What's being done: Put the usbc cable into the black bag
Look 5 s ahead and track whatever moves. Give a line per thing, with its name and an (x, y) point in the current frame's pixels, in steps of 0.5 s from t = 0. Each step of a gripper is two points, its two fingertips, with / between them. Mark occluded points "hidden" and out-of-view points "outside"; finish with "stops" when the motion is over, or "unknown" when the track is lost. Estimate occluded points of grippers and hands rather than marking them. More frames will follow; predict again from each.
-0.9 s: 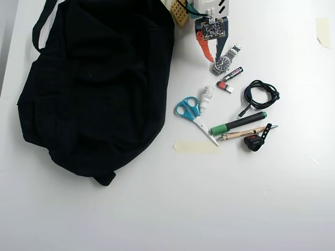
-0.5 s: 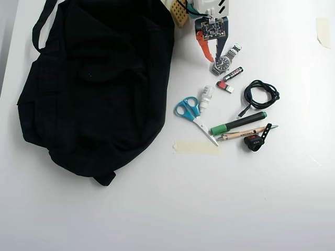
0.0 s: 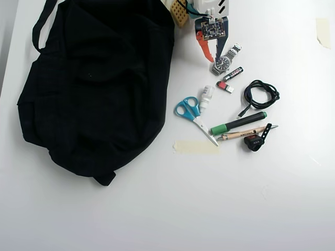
coiled black USB-C cable: (261, 96) (261, 96) (261, 96) (261, 96) (261, 96) (261, 96) (261, 96) (261, 97) (266, 97) (272, 90) (268, 77)
orange and dark blue gripper: (213, 62)/(217, 62) (226, 59)/(230, 58) (235, 61)/(240, 60) (238, 71)/(245, 69) (237, 82)/(251, 79) (236, 94)/(258, 90) (236, 104)/(261, 98) (241, 107)/(260, 102) (251, 104)/(259, 101) (257, 93)/(262, 92) (251, 79)/(256, 78)

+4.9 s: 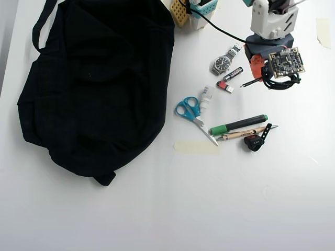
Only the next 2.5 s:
coiled black USB-C cable: (278, 76) (228, 77) (166, 70) (120, 57) (99, 51) (99, 51)
orange and dark blue gripper: (261, 79)/(266, 78) (213, 78)/(217, 78) (155, 66)/(160, 69) (128, 42)/(131, 46) (152, 42)/(155, 45) (216, 68)/(220, 68)

